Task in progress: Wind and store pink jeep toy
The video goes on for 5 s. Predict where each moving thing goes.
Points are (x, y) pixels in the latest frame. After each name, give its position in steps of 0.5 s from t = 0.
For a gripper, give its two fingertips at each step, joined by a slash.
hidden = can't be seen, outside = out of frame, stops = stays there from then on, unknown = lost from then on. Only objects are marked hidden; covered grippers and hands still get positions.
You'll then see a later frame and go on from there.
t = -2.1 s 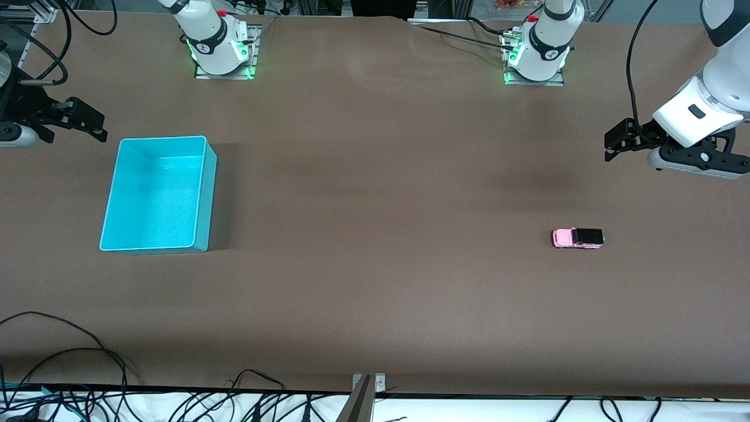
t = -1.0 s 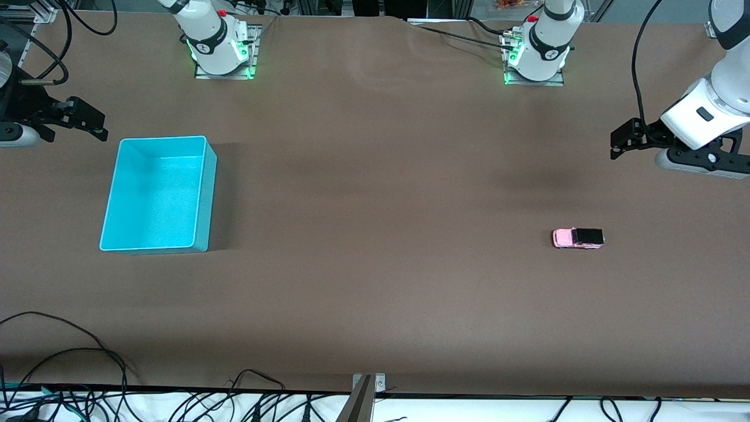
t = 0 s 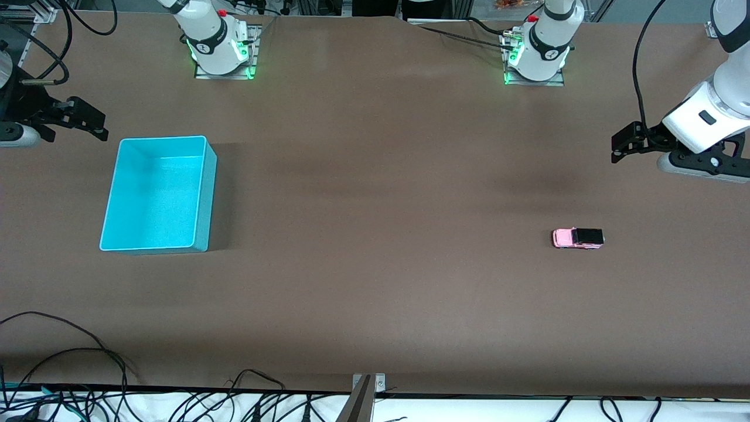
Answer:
robot's left gripper: (615, 158)/(661, 165) (615, 158)/(661, 165) (615, 162)/(661, 170) (621, 167)/(667, 182) (637, 179)/(674, 208) (637, 207)/(661, 242) (610, 226)/(619, 261) (590, 227)/(595, 258) (583, 222)/(587, 252) (581, 229)/(583, 244) (581, 229)/(583, 244)

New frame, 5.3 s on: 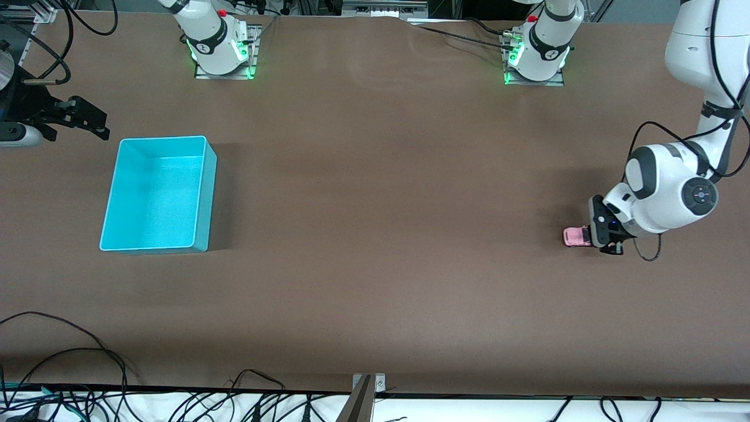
pink toy jeep: (589, 237) (615, 235) (640, 233) (647, 232) (627, 231) (557, 229) (473, 226) (368, 222) (310, 219) (253, 216) (230, 215)
robot's left gripper: (593, 228)/(595, 244) (629, 226)/(631, 242) (658, 224)/(660, 239) (657, 220)/(660, 240) (669, 217)/(674, 249) (679, 210)/(690, 244) (671, 200)/(692, 235) (657, 185)/(686, 218) (651, 176)/(686, 208) (649, 176)/(686, 207) (633, 163)/(679, 183)
robot's right gripper: (57, 136)/(105, 135) (57, 136)/(105, 135) (57, 136)/(105, 135) (57, 136)/(105, 135) (57, 136)/(105, 135) (57, 136)/(105, 135) (57, 136)/(105, 135) (57, 136)/(105, 135) (57, 136)/(105, 135) (57, 136)/(105, 135) (88, 151)/(133, 144)

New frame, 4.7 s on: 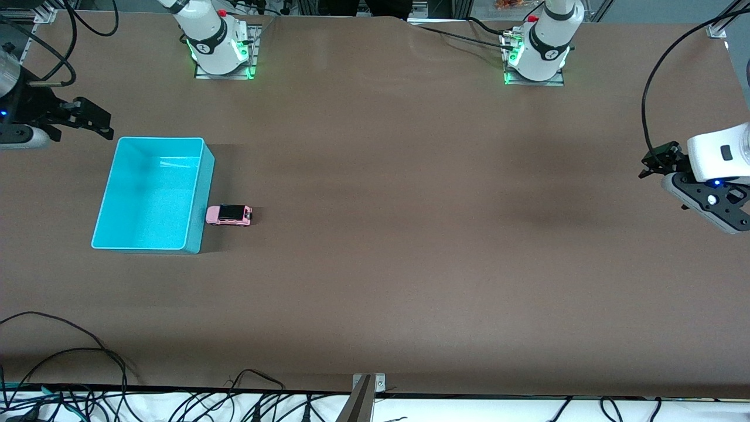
pink toy jeep: (230, 215) (230, 215) (230, 215) (230, 215) (230, 215) (230, 215) (223, 213) (196, 199) (158, 178) (154, 175) (163, 177)
robot's left gripper: (644, 174)/(683, 202) (638, 156)/(687, 173) (611, 132)/(657, 145) (614, 136)/(662, 150) (624, 139)/(672, 151) (624, 138)/(672, 148) (630, 138)/(678, 147) stops
robot's right gripper: (62, 137)/(109, 135) (110, 164)/(152, 148) (166, 205)/(185, 172) (199, 230)/(204, 196) (219, 231)/(223, 200) (232, 225)/(234, 199) (228, 223)/(229, 207) (204, 210)/(205, 191) (149, 184)/(151, 164) (157, 184)/(159, 166) (167, 186)/(168, 170)

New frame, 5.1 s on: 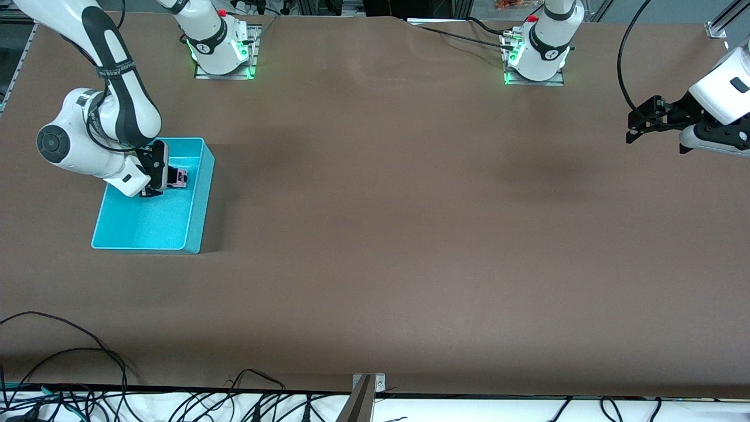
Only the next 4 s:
robot's right gripper: (168, 186)/(169, 170) (169, 192)/(171, 165) (150, 208)/(156, 175) (127, 206)/(155, 178) (75, 188)/(116, 178) (25, 147)/(75, 148) (31, 114)/(80, 113) (37, 122)/(85, 122) (40, 140)/(88, 140)

